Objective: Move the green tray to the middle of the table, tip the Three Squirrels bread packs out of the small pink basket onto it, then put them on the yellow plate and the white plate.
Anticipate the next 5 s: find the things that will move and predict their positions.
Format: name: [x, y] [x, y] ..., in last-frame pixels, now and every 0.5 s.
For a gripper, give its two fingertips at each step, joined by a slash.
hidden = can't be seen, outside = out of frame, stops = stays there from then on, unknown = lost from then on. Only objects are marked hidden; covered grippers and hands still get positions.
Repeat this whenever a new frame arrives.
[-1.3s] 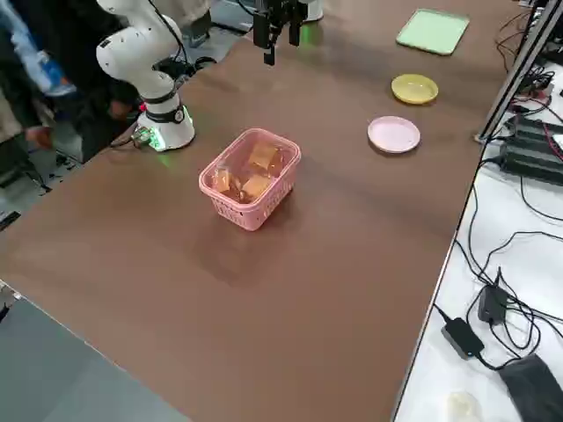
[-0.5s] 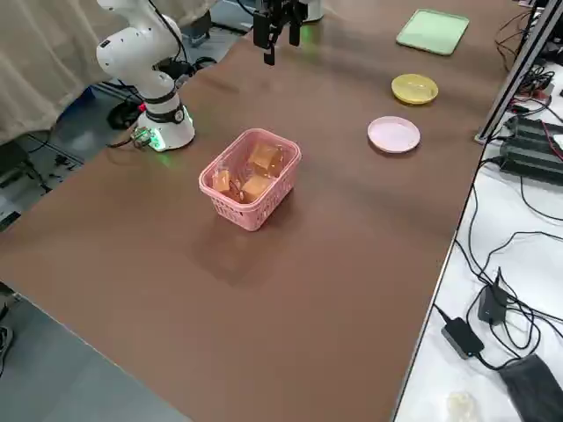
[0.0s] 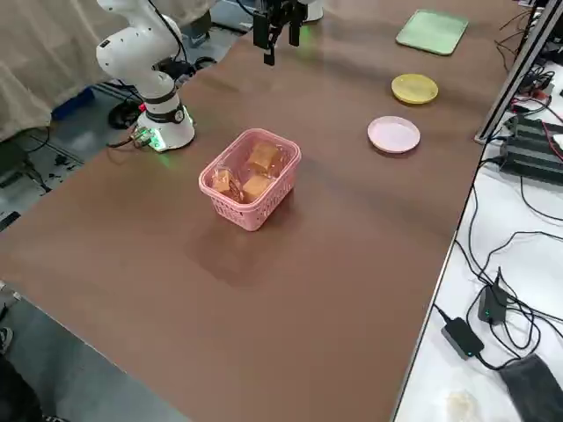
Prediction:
green tray: [433, 32] [433, 32] [433, 32] [433, 32] [420, 29] [406, 26] [393, 24] [385, 36] [376, 48] [364, 63] [351, 76]
robot's left gripper: outside [434, 10]/[435, 3] [433, 13]/[434, 8] [435, 13]/[436, 9] [435, 12]/[435, 12] [414, 11]/[414, 10] [395, 3]/[396, 3] [394, 11]/[395, 11] [390, 23]/[391, 23] [374, 36]/[375, 35] [357, 44]/[357, 44]

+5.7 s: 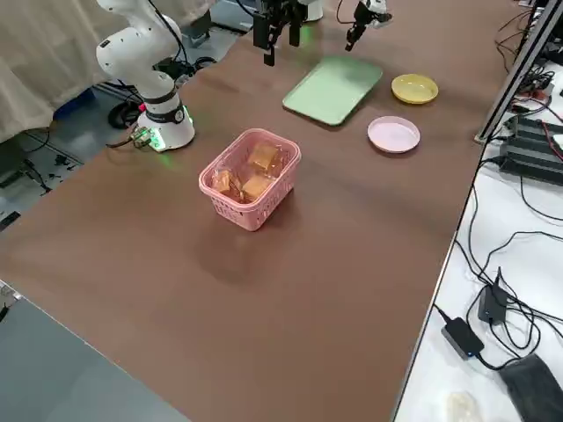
pink basket: [251, 178] [251, 178] [251, 178] [251, 178] [251, 178] [251, 178] [251, 178] [251, 178] [251, 178] [251, 177] [261, 166]
wrapped bread pack: [256, 187] [256, 187] [256, 187] [256, 187] [256, 187] [256, 187] [256, 187] [256, 187] [256, 187] [256, 187] [267, 177]
wrapped bread pack: [264, 157] [264, 157] [264, 157] [264, 157] [264, 157] [264, 157] [264, 157] [264, 158] [264, 158] [264, 158] [273, 145]
robot's left gripper: [348, 49]/[349, 48] [360, 48]/[365, 44] [427, 6]/[428, 2] outside outside outside outside outside outside outside outside
robot's right gripper: [271, 64]/[294, 46] [273, 64]/[295, 46] [285, 74]/[303, 56] [280, 109]/[294, 93] [278, 118]/[291, 104] [274, 133]/[287, 118] [273, 142]/[286, 129] [271, 149]/[283, 136] [273, 149]/[279, 143] [274, 147]/[276, 145] [282, 133]/[284, 132]

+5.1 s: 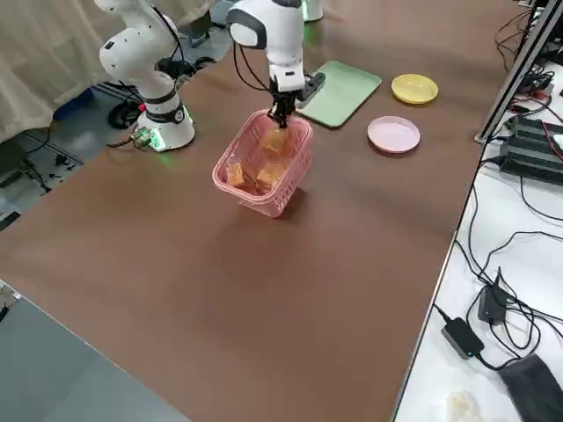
pink basket: [264, 164] [287, 120] [310, 76] [325, 64] [340, 51] [347, 49] [352, 49] [357, 50] [358, 46] [360, 43] [361, 40]
wrapped bread pack: [237, 175] [261, 133] [285, 91] [302, 81] [319, 71] [326, 68] [331, 67] [336, 66] [337, 64] stops
wrapped bread pack: [270, 175] [292, 131] [314, 88] [328, 78] [342, 67] [349, 65] [354, 65] [359, 65] [359, 62] [359, 58] [359, 56]
wrapped bread pack: [275, 142] [298, 99] [320, 57] [335, 50] [350, 44] [358, 42] [363, 43] [369, 43] [368, 39] [366, 35] [365, 32]
robot's right gripper: [284, 128]/[285, 127] [301, 90]/[302, 89] [324, 42]/[325, 40] [342, 24]/[343, 22] [352, 17]/[354, 15] [356, 11]/[358, 9] [361, 7]/[363, 4] [367, 11]/[368, 9] [365, 11]/[366, 8] [359, 8]/[360, 5] [356, 1]/outside

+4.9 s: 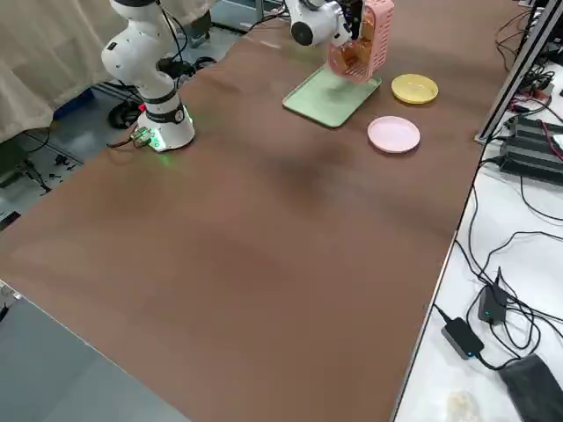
wrapped bread pack: [340, 61] [339, 61] [339, 61] [340, 61] [340, 62] [340, 66] [340, 76] [340, 85] [338, 96] [329, 108] [329, 108]
wrapped bread pack: [359, 55] [358, 56] [357, 57] [357, 58] [357, 59] [356, 62] [356, 66] [356, 71] [355, 75] [355, 78] [353, 80]
wrapped bread pack: [365, 32] [364, 33] [362, 34] [362, 35] [362, 37] [360, 40] [360, 44] [359, 49] [358, 54] [356, 60] [354, 65]
robot's right gripper: [357, 1]/outside [354, 5]/[354, 2] [353, 5]/[353, 3] [355, 5]/[355, 3] [354, 11]/[354, 9] [352, 11]/[352, 9] [351, 14]/[351, 12] [351, 19]/[351, 17] [347, 26]/[347, 24] [344, 34]/[344, 32] [341, 41]/[341, 39]

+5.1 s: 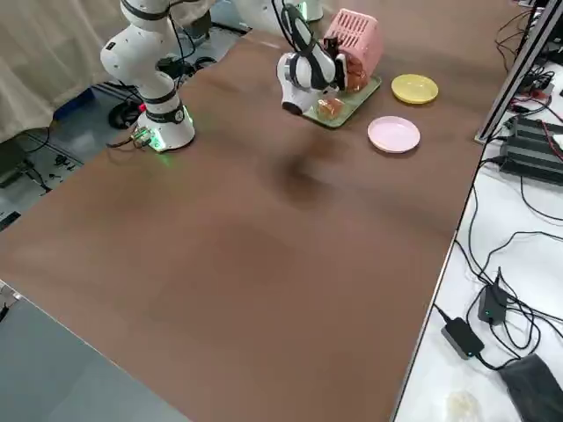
pink basket: [353, 48] [351, 50] [350, 51] [350, 51] [349, 52] [349, 50] [350, 47] [352, 43] [354, 38] [357, 33] [358, 31]
robot's right gripper: [340, 42]/[340, 40] [337, 47]/[336, 45] [335, 49]/[335, 47] [332, 48]/[332, 46] [330, 46]/[330, 44] [330, 43]/[329, 41] [329, 37]/[329, 35] [332, 32]/[332, 30] [336, 22]/[336, 20] [341, 16]/[340, 14] [343, 12]/[343, 10]

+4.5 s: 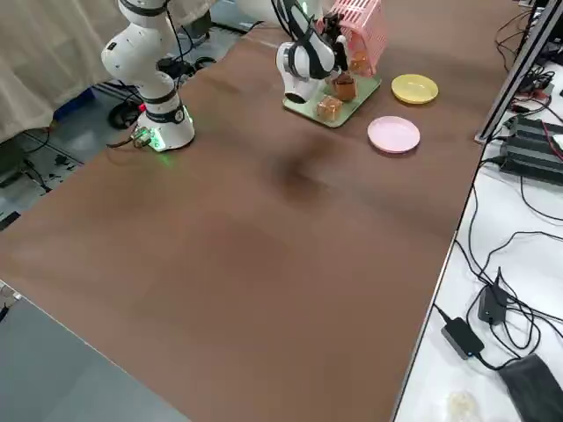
pink basket: [357, 33] [358, 31] [359, 29] [361, 28] [362, 27] [363, 26] [365, 25] [368, 24] [371, 23] [374, 22] [378, 22]
wrapped bread pack: [358, 63] [358, 61] [359, 59] [359, 58] [360, 57] [360, 56] [362, 60] [364, 68] [366, 76] stops
robot's right gripper: [341, 16]/[340, 14] [343, 12]/[343, 10] [345, 10]/[345, 8] [346, 8]/[346, 6] [350, 12]/[350, 10] [351, 10]/[351, 8] [352, 7]/[352, 5] [358, 4]/[358, 2] [362, 3]/[361, 1] [365, 11]/[365, 10] [364, 1]/outside

